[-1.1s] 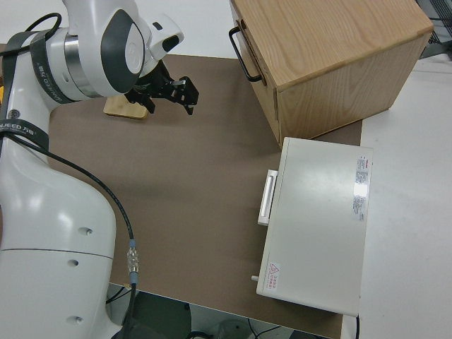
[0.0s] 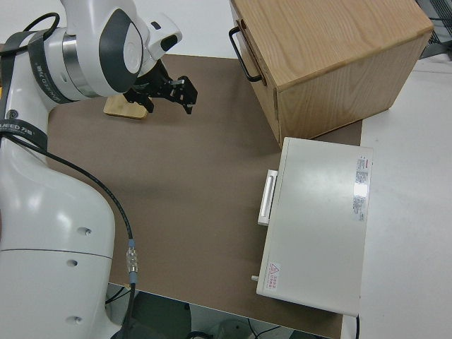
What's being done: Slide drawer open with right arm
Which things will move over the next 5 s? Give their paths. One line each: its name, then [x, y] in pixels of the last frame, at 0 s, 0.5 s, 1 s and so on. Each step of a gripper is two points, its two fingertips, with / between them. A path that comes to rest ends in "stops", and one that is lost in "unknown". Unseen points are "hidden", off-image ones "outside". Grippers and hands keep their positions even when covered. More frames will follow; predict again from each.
wooden drawer with black handle: [301, 40] [301, 40] [301, 40] [301, 40] [301, 40] [301, 40] [301, 40] [301, 40] [301, 40] [301, 40] [271, 53]
black robot gripper: [189, 113]/[151, 112] [190, 103]/[158, 110] [190, 93]/[165, 108] [191, 83]/[172, 106] [197, 74]/[185, 99] [204, 64]/[199, 92] [214, 55]/[215, 84] [236, 48]/[240, 75] [242, 52]/[244, 69] [247, 56]/[249, 63] [217, 68]/[219, 74]

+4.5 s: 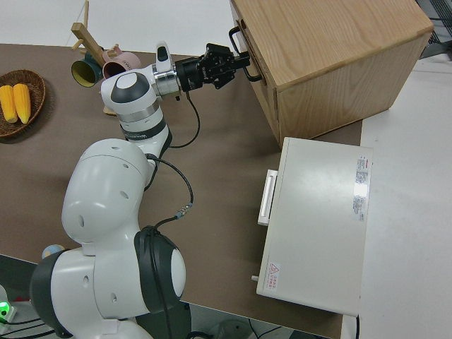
wooden drawer with black handle: [301, 40] [268, 53] [236, 67] [217, 74] [213, 76] stops
small green box: hidden hidden [210, 93] [196, 100] [191, 102] stops
black robot gripper: [248, 56]/[249, 62] [215, 69]/[217, 75] [182, 82]/[184, 87] [164, 89]/[165, 95] [159, 91]/[161, 97] [153, 88]/[155, 101] [146, 86]/[152, 105] [140, 84]/[151, 109] [127, 90]/[131, 112] [135, 89]/[126, 105] [145, 88]/[124, 96]

